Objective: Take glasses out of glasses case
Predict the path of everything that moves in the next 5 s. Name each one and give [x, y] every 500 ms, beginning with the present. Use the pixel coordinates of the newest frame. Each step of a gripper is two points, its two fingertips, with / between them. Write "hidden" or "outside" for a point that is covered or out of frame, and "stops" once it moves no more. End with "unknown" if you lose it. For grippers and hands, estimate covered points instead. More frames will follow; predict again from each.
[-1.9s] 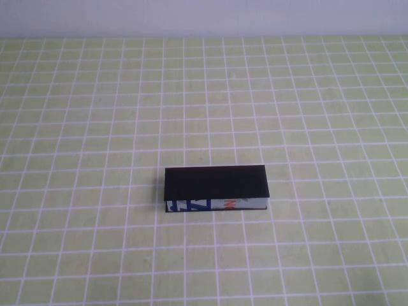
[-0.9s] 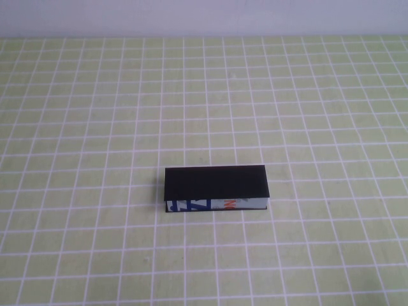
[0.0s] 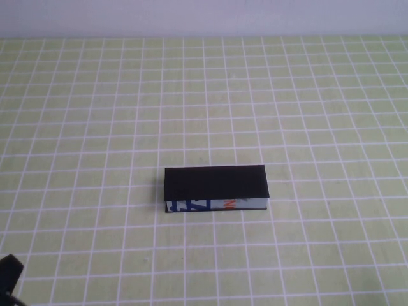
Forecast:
left gripper: [20, 264]/[11, 256] [77, 181]/[74, 171] [137, 142]/[138, 132] [172, 151]/[173, 143] [181, 166]/[184, 157] [182, 167]/[185, 159] [182, 168]/[185, 160] [182, 169]/[186, 161] [182, 169]/[185, 161] [181, 167]/[185, 159] [176, 160]/[179, 151]
right gripper: outside outside outside outside outside outside outside [267, 191]/[265, 180] [206, 206]/[206, 196] [198, 198]/[199, 188] [194, 187]/[195, 177]

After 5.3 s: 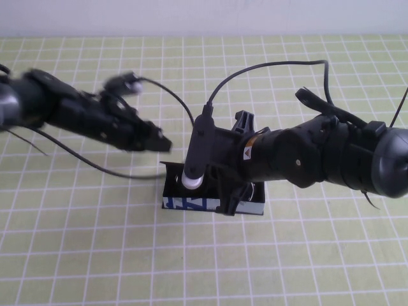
black glasses case with printed side: [214, 187] [212, 188] [212, 188] [211, 188] [211, 189] [212, 187] [214, 183] [214, 184] [215, 182] [216, 179] [216, 177]
black-framed glasses: [215, 188] [215, 189] [214, 190] [214, 191] [214, 191] [214, 191] [214, 191] [214, 191] [214, 192] [215, 193] [231, 187]
left gripper: [168, 150]/[171, 142] [150, 140]/[153, 131] [171, 186]/[173, 178] [175, 180]/[177, 172] [174, 186]/[176, 179] [174, 188]/[176, 181] [175, 189]/[177, 182] [175, 189]/[177, 182] [175, 190]/[177, 183] [175, 191]/[177, 183] [173, 183]/[175, 175]
right gripper: [195, 178]/[196, 168] [194, 177]/[196, 167] [194, 176]/[196, 166] [194, 175]/[195, 166] [189, 186]/[189, 177] [189, 195]/[186, 187] [202, 172]/[198, 164] [210, 157]/[205, 150] [213, 175]/[208, 167] [216, 193]/[212, 185] [231, 195]/[227, 186]

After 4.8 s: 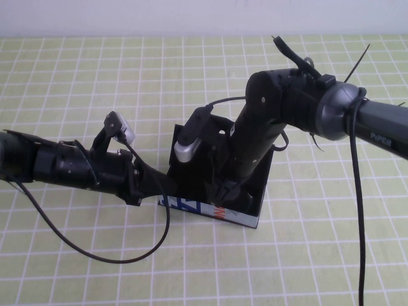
black-framed glasses: [215, 193] [255, 179] [294, 164] [334, 150] [322, 189] [317, 204] stops
left gripper: [175, 191]/[177, 184] [172, 171]/[174, 163] [169, 152]/[171, 143] [166, 132]/[168, 122] [165, 132]/[167, 122] [154, 119]/[155, 109] [83, 117]/[81, 104] [37, 185]/[31, 174] [27, 245]/[22, 239] [17, 305]/[12, 303] [17, 305]/[12, 303]
right gripper: [218, 203]/[214, 195] [251, 183]/[246, 174] [284, 162]/[279, 152] [317, 142]/[312, 131] [311, 178]/[307, 164] [326, 188]/[323, 165] outside outside outside outside outside

